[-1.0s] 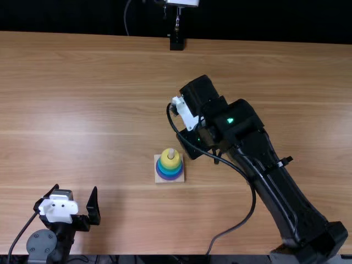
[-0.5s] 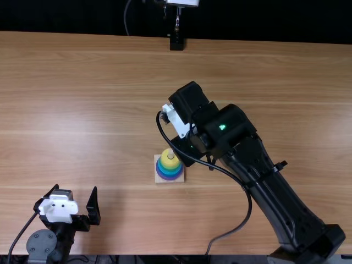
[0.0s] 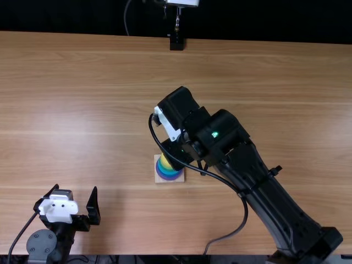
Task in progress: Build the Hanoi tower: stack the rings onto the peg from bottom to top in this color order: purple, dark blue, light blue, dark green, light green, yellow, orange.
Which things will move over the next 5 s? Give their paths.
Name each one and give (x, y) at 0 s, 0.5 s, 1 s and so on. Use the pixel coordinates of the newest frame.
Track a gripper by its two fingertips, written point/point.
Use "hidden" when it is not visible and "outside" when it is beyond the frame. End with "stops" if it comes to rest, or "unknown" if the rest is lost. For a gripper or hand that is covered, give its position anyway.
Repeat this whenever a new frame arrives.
robot's right gripper: (166, 154)/(181, 144) (166, 154)/(180, 144) (165, 155)/(179, 145) (166, 158)/(180, 148) (166, 158)/(180, 148) (164, 156)/(178, 146) (158, 147)/(172, 137) (162, 152)/(176, 142) (162, 153)/(176, 143) (165, 157)/(178, 148) (166, 157)/(185, 144)

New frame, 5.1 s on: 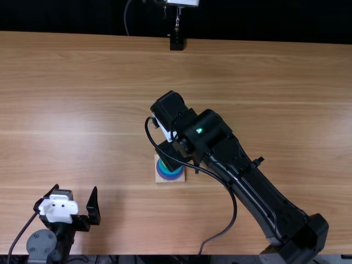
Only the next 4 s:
robot's right gripper: (166, 156)/(186, 142) (162, 146)/(190, 128) (150, 111)/(185, 95) (238, 83)/(281, 80) (264, 132)/(305, 126) (262, 172)/(302, 168) (257, 180)/(294, 178) (259, 184)/(296, 184) (259, 185)/(295, 184)

